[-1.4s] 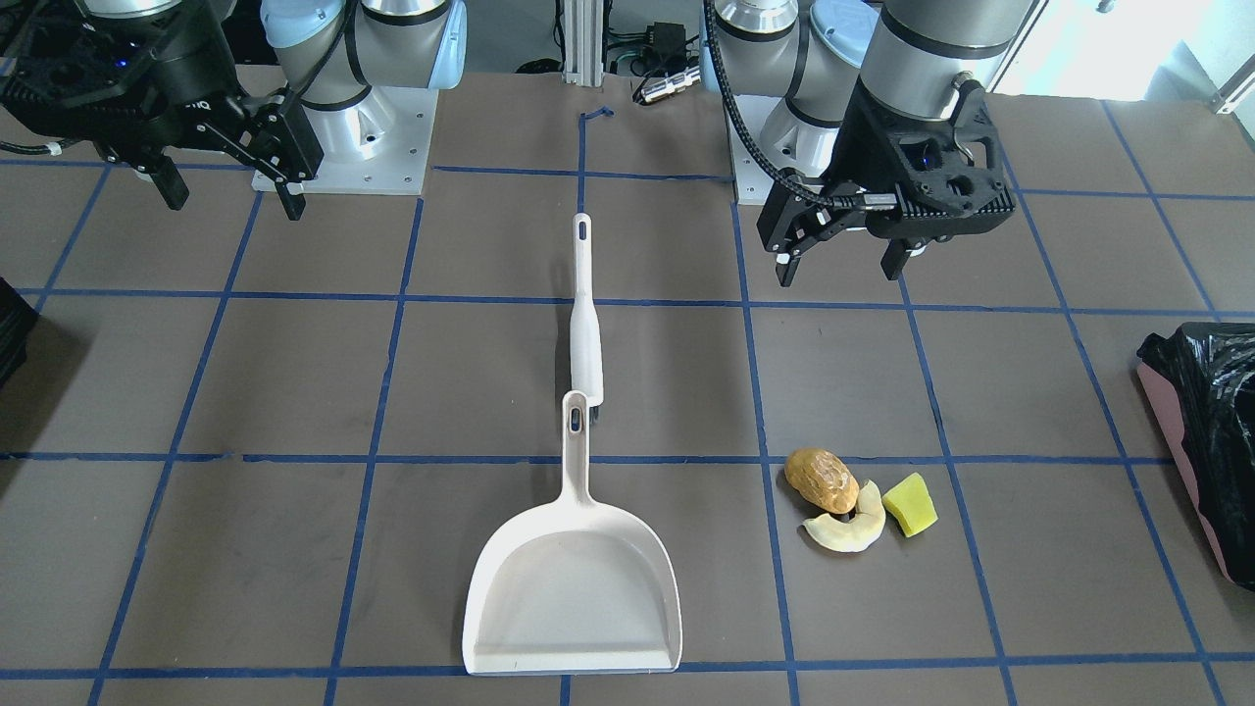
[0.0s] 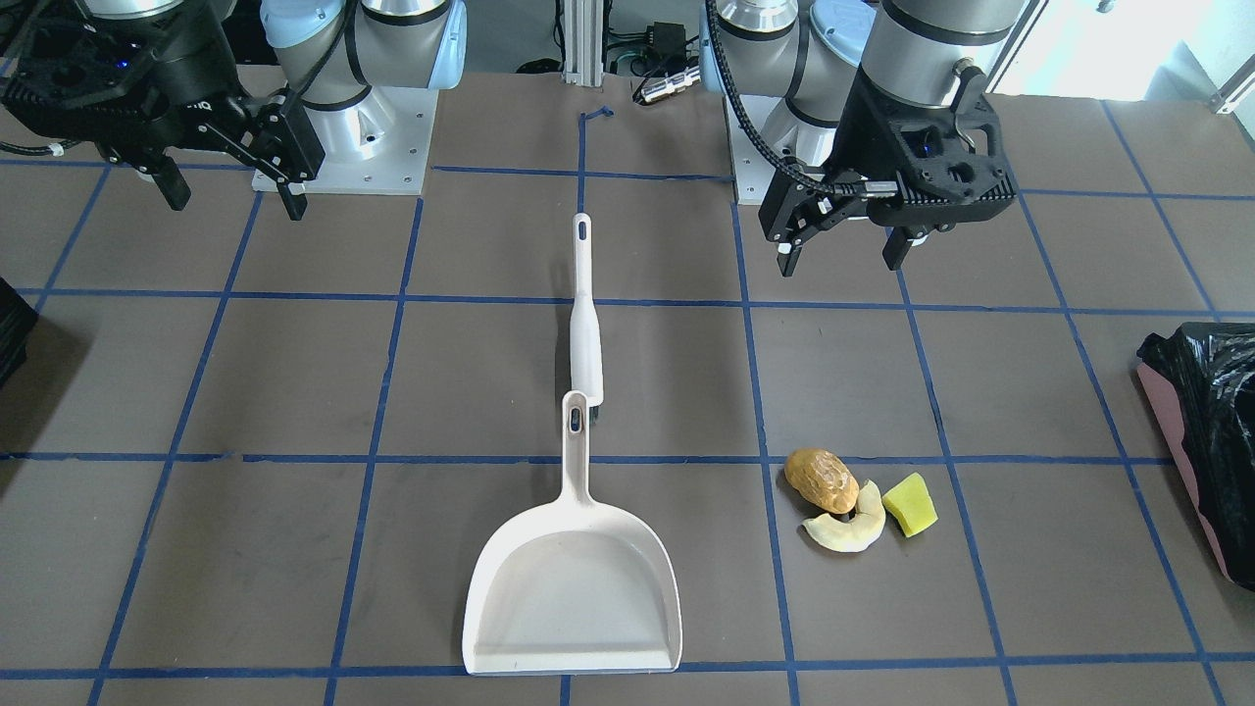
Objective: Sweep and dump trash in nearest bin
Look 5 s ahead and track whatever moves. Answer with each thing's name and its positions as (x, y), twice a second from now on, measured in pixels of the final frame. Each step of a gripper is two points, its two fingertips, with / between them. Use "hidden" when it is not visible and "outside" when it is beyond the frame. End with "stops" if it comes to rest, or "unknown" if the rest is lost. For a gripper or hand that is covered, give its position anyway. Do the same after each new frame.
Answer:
white dustpan: (573, 569) (573, 569) (573, 569) (573, 569) (573, 569) (573, 569) (573, 569) (571, 568) (569, 566) (567, 565) (644, 560)
robot's left gripper: (883, 266)/(787, 272) (883, 265)/(787, 271) (881, 277)/(786, 283) (855, 349)/(763, 362) (734, 416)/(643, 422) (655, 456)/(570, 454) (629, 455)/(555, 449) (614, 459)/(548, 453) (598, 444)/(546, 439) (590, 436)/(563, 434) (668, 457)/(641, 450)
robot's right gripper: (294, 211)/(184, 200) (301, 217)/(195, 206) (310, 208)/(203, 198) (437, 197)/(348, 198) (559, 197)/(486, 202) (608, 212)/(546, 218) (613, 225)/(559, 231) (613, 235)/(566, 239) (609, 239)/(570, 239) (597, 241)/(579, 241) (598, 242)/(579, 240)

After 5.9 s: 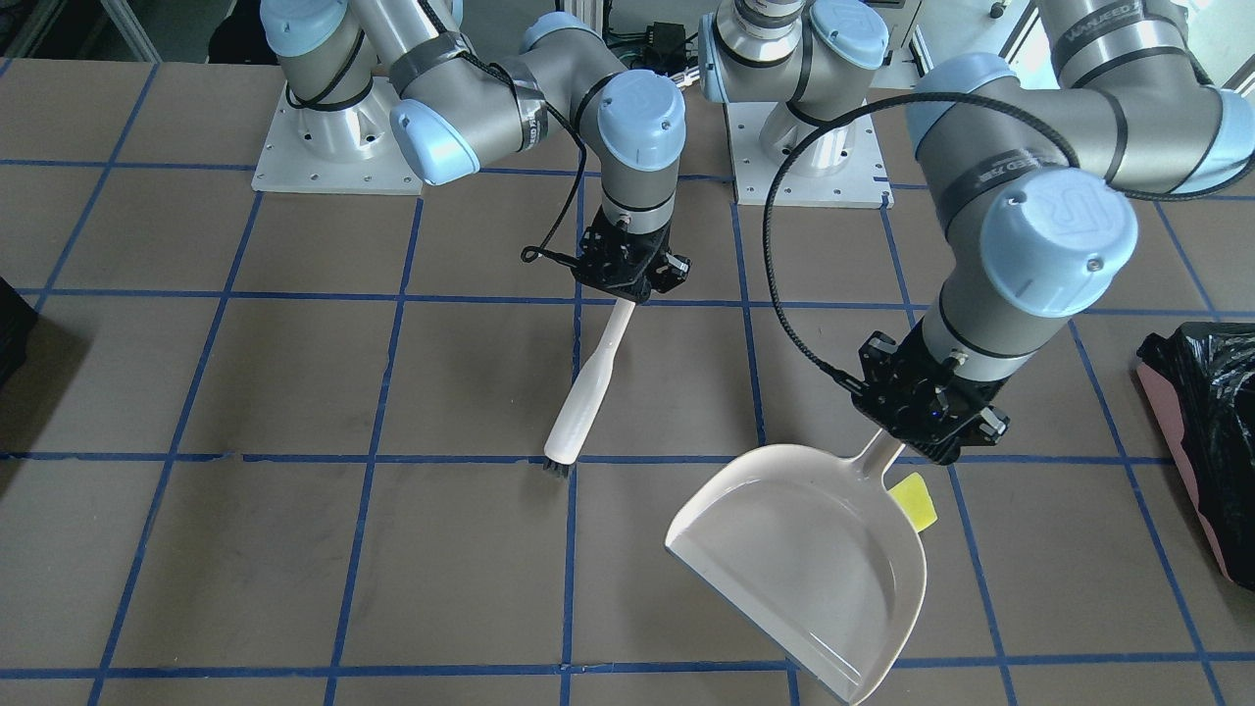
white hand brush: (590, 380) (648, 397) (705, 414) (763, 431) (778, 437) (791, 443) (814, 449) (873, 457) (904, 434) (934, 411) (914, 454)
white dustpan: (808, 549) (878, 528) (947, 507) (1017, 485) (1016, 486) (1013, 489) (1010, 490) (1010, 490) (1008, 488) (1006, 487) (1019, 500)
brown potato-like lump: hidden hidden hidden (822, 479) (829, 481) (837, 483) (855, 486) (912, 490) (953, 469) (993, 448) (1010, 459)
pale curved peel slice: hidden hidden hidden (849, 524) (850, 528) (852, 532) (864, 547) (916, 592) stops
yellow-green sponge piece: (910, 504) (910, 504) (910, 504) (910, 504) (913, 506) (915, 508) (927, 524) (953, 567) (971, 543) (988, 520) (1004, 532)
robot's left gripper: (913, 433)/(887, 413) (1024, 423)/(1004, 398) (1126, 434)/(1112, 408) (1155, 473)/(1143, 446) (1182, 490)/(1171, 464) (1143, 482)/(1133, 457) (1133, 483)/(1123, 458) stops
robot's right gripper: (642, 296)/(624, 289) (695, 318)/(676, 312) (748, 337)/(729, 330) (798, 345)/(780, 339) (812, 349)/(794, 342) (813, 349)/(794, 343) (820, 349)/(801, 347) (843, 356)/(825, 358) (862, 341)/(846, 349) (865, 321)/(850, 330) (854, 307)/(835, 311)

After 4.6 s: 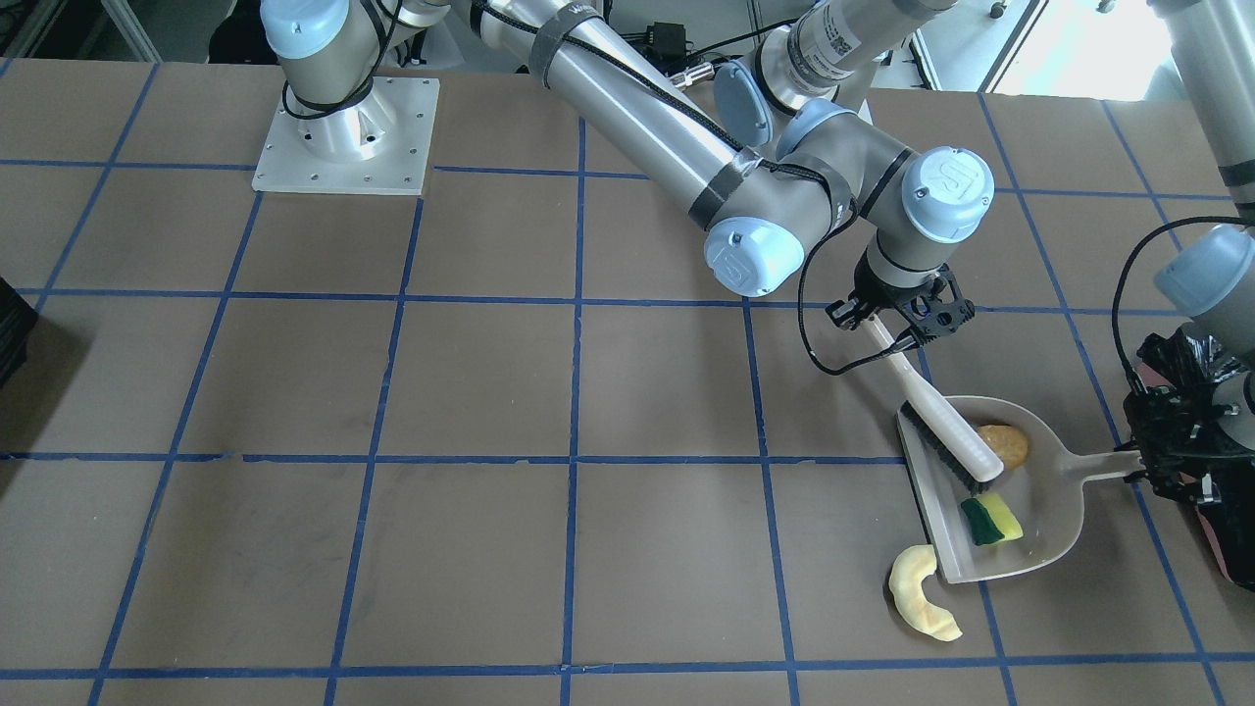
white hand brush: (937, 408) (912, 460) (886, 511) (860, 563) (914, 537) (968, 510) (927, 504) (879, 492) (758, 428) (674, 379) (594, 333)
white dustpan: (1006, 486) (1020, 501) (1034, 516) (1049, 531) (1040, 536) (1031, 541) (1031, 541) (1033, 540) (1053, 528) (1141, 494) (1226, 463)
brown potato-like lump: (998, 445) (1011, 461) (1024, 476) (1037, 492) (1030, 496) (1022, 500) (1021, 500) (1021, 499) (1039, 485) (1132, 452) (1220, 422)
pale curved peel slice: (920, 594) (920, 594) (920, 594) (920, 594) (978, 579) (1037, 563) (1035, 563) (1036, 562) (1059, 549) (1158, 515) (1253, 482)
yellow-green sponge piece: (990, 518) (1006, 534) (1021, 550) (1037, 566) (1050, 575) (1063, 582) (1063, 582) (1065, 581) (1092, 569) hidden hidden
robot's left gripper: (1124, 478)/(1115, 453) (1126, 481)/(1117, 456) (1150, 494)/(1140, 469) (1179, 519)/(1168, 493) (1164, 530)/(1152, 504) (1162, 531)/(1151, 505) (1161, 531)/(1149, 505) (1163, 529)/(1151, 503) (1191, 511)/(1177, 484) outside outside
robot's right gripper: (864, 318)/(848, 327) (852, 309)/(833, 313) (837, 377)/(816, 376) (851, 437)/(830, 436) (853, 433)/(834, 437) (873, 407)/(857, 418) (869, 388)/(853, 400) (822, 367)/(802, 374) (738, 306)/(717, 309) (658, 262)/(639, 262) (616, 235)/(597, 233)

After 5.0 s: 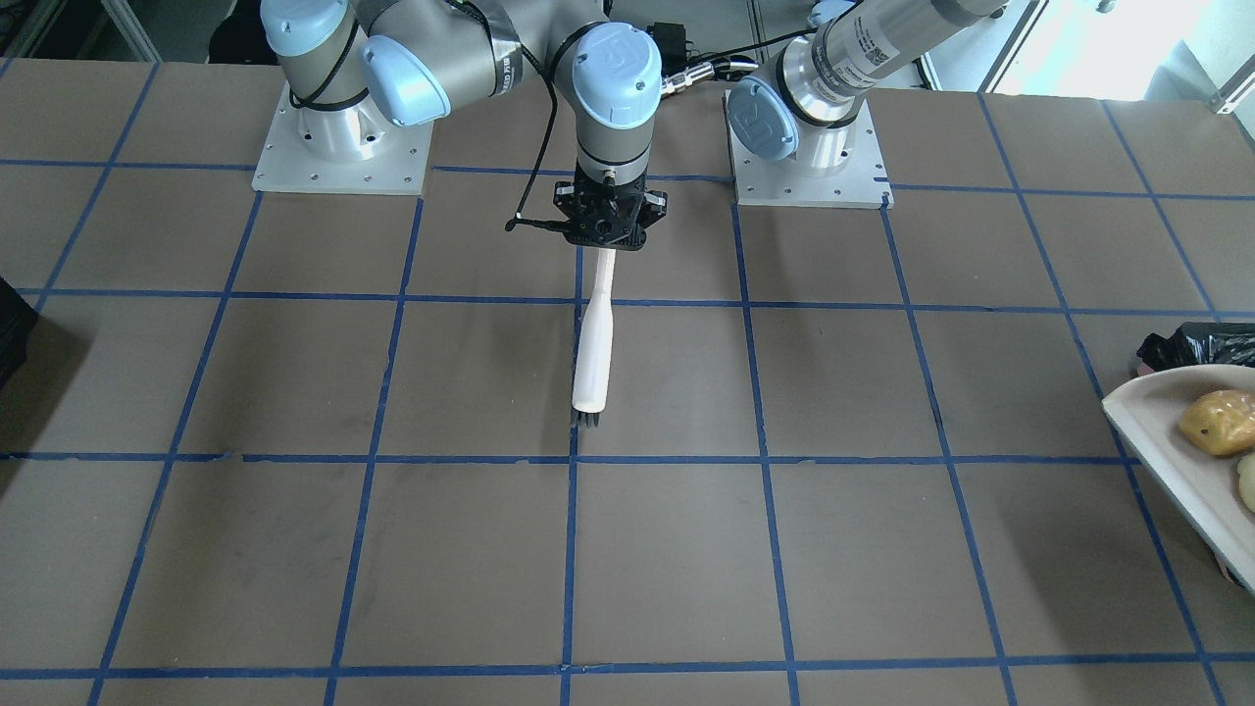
white dustpan: (1226, 463) hidden hidden hidden hidden hidden hidden hidden hidden hidden (1249, 574)
robot's right gripper: (618, 235)/(599, 233) (602, 238)/(584, 236) (603, 235)/(585, 232) (602, 234)/(584, 231) (601, 235)/(583, 232) (602, 236)/(576, 232) (605, 237)/(557, 231) (597, 224)/(538, 222) (610, 182)/(524, 185) (570, 166)/(476, 172) (392, 174)/(281, 170)

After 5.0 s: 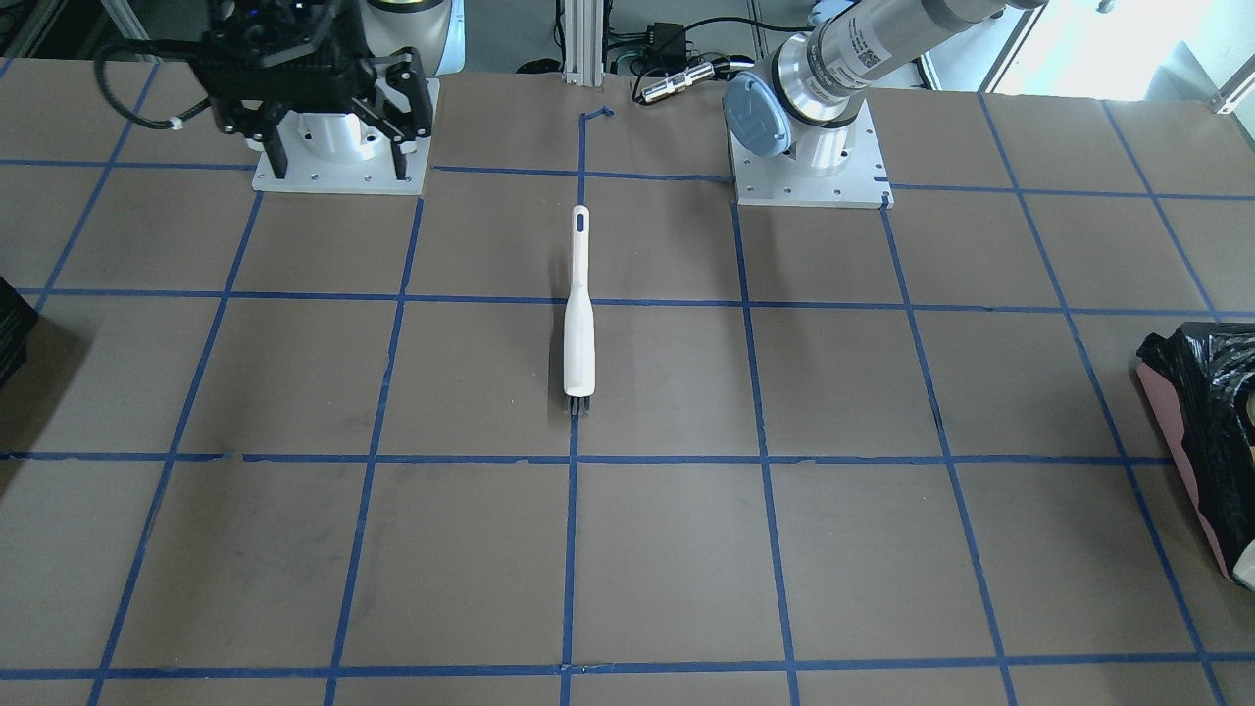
white dustpan: (1251, 569) (1223, 654) (1182, 688) (1019, 680) (825, 662) (674, 639) (621, 607) (572, 579) (572, 588) (571, 597) (571, 600)
robot's left gripper: outside outside outside/(1241, 593) (1098, 605)/(1055, 593) (860, 553)/(823, 548) (696, 485)/(665, 480) (635, 449)/(606, 444) (609, 440)/(582, 436) (603, 456)/(576, 452) (603, 465)/(573, 461) (630, 465)/(553, 457)
robot's right gripper: (401, 172)/(291, 169) (341, 184)/(229, 180) (356, 181)/(246, 180) (361, 175)/(254, 174) stops

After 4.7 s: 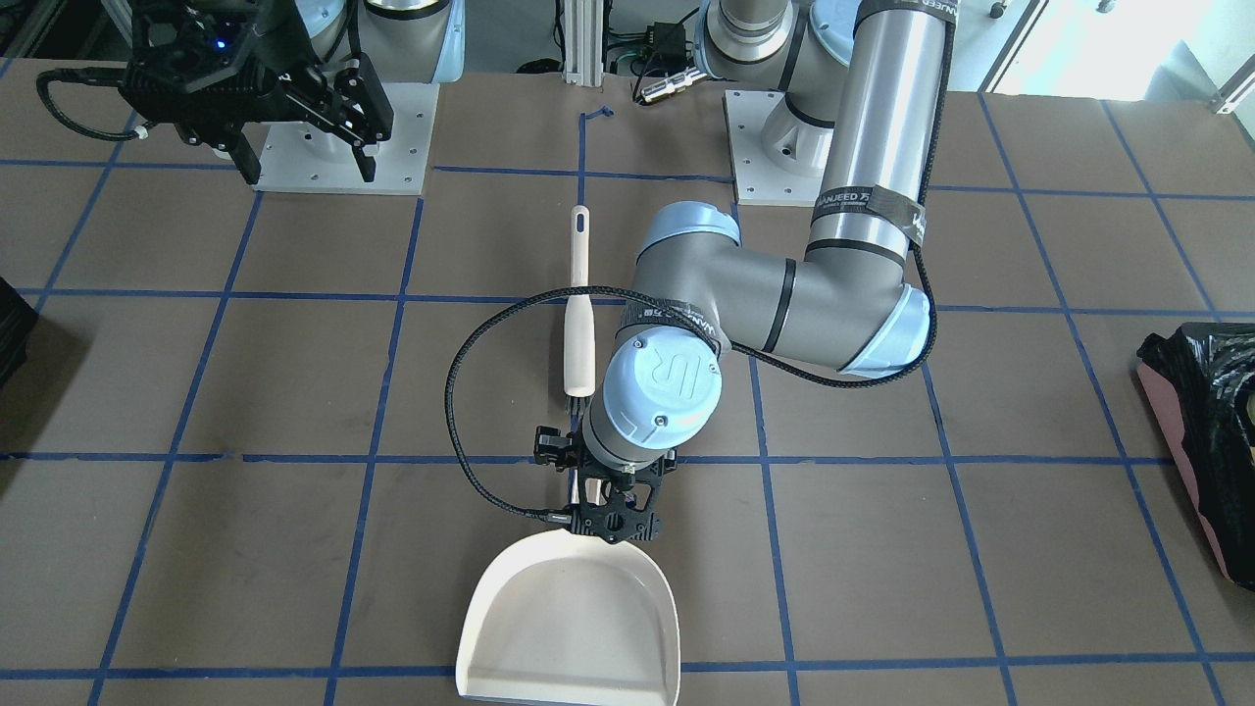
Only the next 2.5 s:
robot's left gripper: (615, 467)/(561, 461) (646, 462)/(566, 453) (802, 455)/(712, 461) (889, 338)/(792, 351) (872, 210)/(774, 212) (874, 222)/(778, 218)

